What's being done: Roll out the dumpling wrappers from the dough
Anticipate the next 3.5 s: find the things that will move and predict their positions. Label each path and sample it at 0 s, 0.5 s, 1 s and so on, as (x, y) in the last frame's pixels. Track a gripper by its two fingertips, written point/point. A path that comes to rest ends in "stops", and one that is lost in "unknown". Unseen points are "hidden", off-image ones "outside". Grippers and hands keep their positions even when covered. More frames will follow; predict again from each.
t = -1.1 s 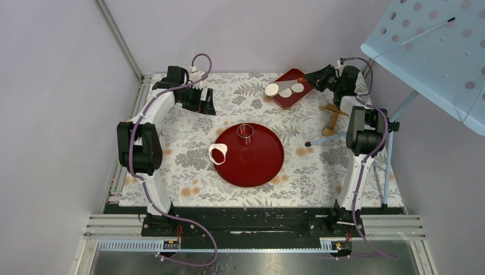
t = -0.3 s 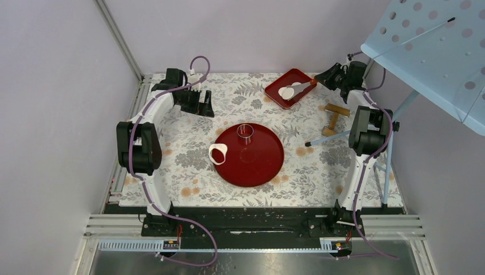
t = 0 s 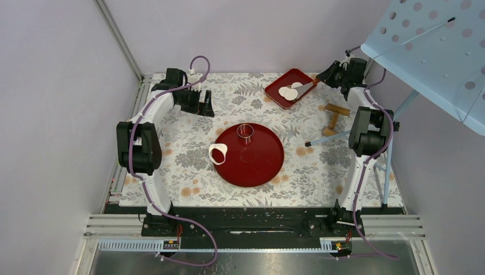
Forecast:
metal spatula with wooden handle: (307, 87) (306, 85) (305, 83) hidden hidden (289, 166) stops
robot's left gripper: (199, 112)/(214, 115) (199, 112)/(214, 116) (195, 114)/(210, 117) (172, 124)/(189, 127) (173, 142)/(190, 147) (173, 143)/(189, 147) (161, 140)/(179, 143) (155, 139)/(177, 145)
robot's right gripper: (317, 76)/(319, 77) (309, 71)/(312, 71) (302, 64)/(305, 63) (296, 103)/(298, 100) (292, 150)/(295, 141) (297, 183)/(299, 160) (302, 146)/(322, 131) (318, 146)/(343, 135)

